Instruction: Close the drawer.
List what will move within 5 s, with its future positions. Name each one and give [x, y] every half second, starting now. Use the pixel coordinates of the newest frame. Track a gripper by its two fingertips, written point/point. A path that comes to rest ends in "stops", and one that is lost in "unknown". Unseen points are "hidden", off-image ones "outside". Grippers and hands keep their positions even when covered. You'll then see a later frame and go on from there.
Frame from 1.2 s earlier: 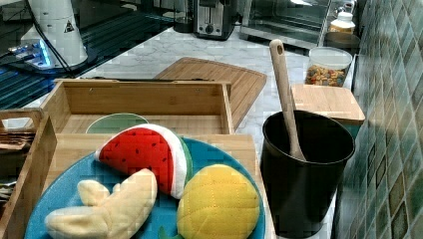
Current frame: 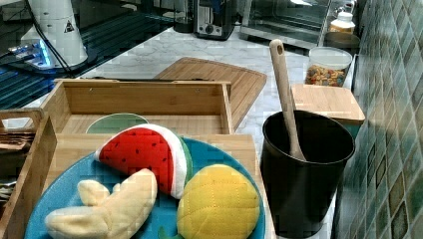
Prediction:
wooden drawer: [137, 114] [137, 114] [137, 114] [137, 114] [135, 116] [136, 119] [134, 128] [132, 137] hidden hidden hidden
robot gripper: [210, 22]/[208, 12] [204, 38]/[203, 31] [198, 55]/[198, 50] [188, 71]/[189, 67] [166, 83]/[167, 80] [159, 92]/[160, 88] [158, 102]/[159, 98] [156, 114]/[157, 109] [152, 128]/[154, 123] [148, 143]/[150, 138] [147, 146]/[149, 141]

